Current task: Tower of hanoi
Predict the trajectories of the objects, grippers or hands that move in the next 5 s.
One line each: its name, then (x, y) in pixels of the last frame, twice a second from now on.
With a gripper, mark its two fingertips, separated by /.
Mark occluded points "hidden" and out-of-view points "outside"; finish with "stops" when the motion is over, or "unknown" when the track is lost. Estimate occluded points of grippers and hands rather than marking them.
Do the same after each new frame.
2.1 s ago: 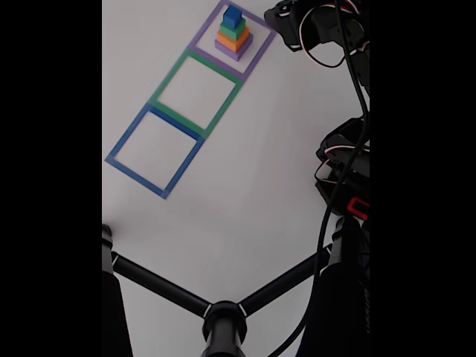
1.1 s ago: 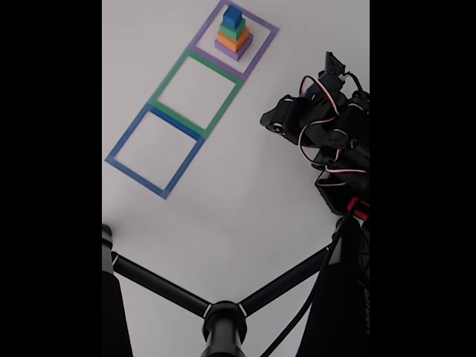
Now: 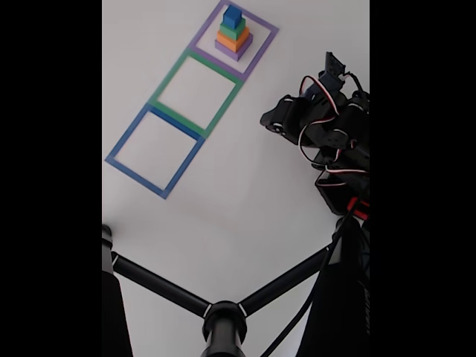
black robot gripper: (260, 122)/(263, 117) (260, 122)/(263, 117) (260, 122)/(263, 117) (260, 122)/(263, 117) (260, 122)/(263, 117) (261, 123)/(264, 118) (261, 122)/(264, 117) (252, 105)/(255, 100) (235, 80)/(239, 75) (236, 60)/(241, 54) (237, 54)/(242, 49)

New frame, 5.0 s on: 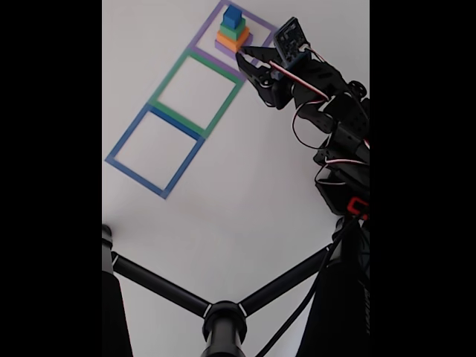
black robot gripper: (237, 54)/(242, 49) (259, 49)/(272, 39) (270, 34)/(286, 25) (259, 24)/(280, 15) (248, 23)/(277, 10) (238, 22)/(274, 5) (228, 26)/(266, 5) (219, 30)/(257, 6) (210, 34)/(247, 7) (209, 30)/(241, 8) (210, 27)/(238, 9)

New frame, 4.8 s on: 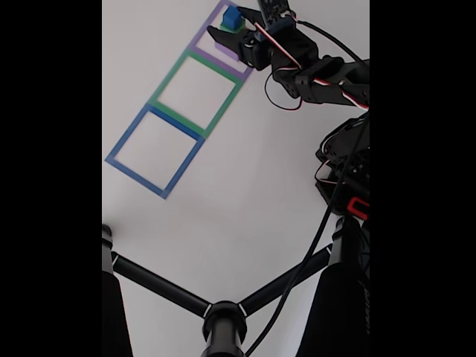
small blue cube: (233, 17) (231, 16) (229, 15) (222, 10) (264, 20) (260, 46) (211, 79) (202, 75) (207, 82) (203, 90) (199, 92)
black robot gripper: (208, 28)/(238, 8) (213, 25)/(237, 9) (218, 22)/(236, 10) (213, 16)/(229, 4) (253, 30)/(273, 13) (252, 59)/(271, 37) (206, 90)/(220, 70) (196, 83)/(209, 68) (200, 89)/(213, 75) (197, 97)/(208, 83) (193, 100)/(204, 85)

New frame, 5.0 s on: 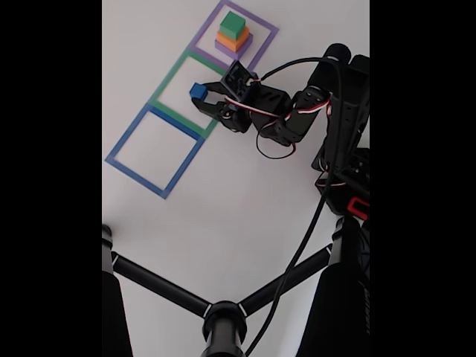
black robot gripper: (193, 100)/(204, 85) (191, 103)/(202, 86) (188, 100)/(202, 79) (210, 80)/(219, 65) (250, 53)/(258, 44) (282, 32)/(295, 22) (252, 35)/(279, 18) (233, 38)/(271, 16) (225, 42)/(265, 16) (216, 46)/(255, 19) (211, 47)/(249, 18)

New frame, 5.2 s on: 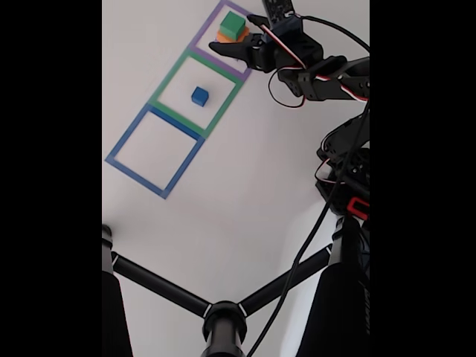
green block: (233, 26) (232, 26) (231, 26) (231, 25) (227, 26) (226, 29) (235, 48) (233, 80) (197, 114) (171, 134) (163, 142)
black robot gripper: (210, 45)/(248, 17) (207, 43)/(242, 18) (214, 37)/(241, 19) (221, 31)/(240, 19) (217, 33)/(237, 19) (216, 39)/(237, 20) (226, 60)/(247, 33) (225, 94)/(240, 62) (191, 127)/(201, 97) (167, 145)/(175, 119) (160, 155)/(167, 130)

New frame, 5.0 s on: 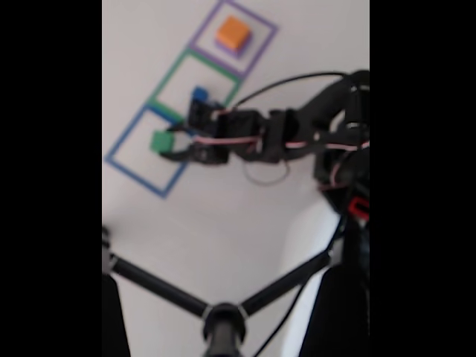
green block: (163, 142) (167, 147) stops
black robot gripper: (160, 155)/(167, 130) (164, 159)/(170, 136) (164, 165)/(170, 138) (161, 159)/(168, 128) (186, 118)/(191, 99) (222, 87)/(229, 74) (254, 72)/(266, 58) (217, 88)/(241, 57) (195, 109)/(220, 72) (192, 116)/(215, 79) (191, 118)/(213, 81)

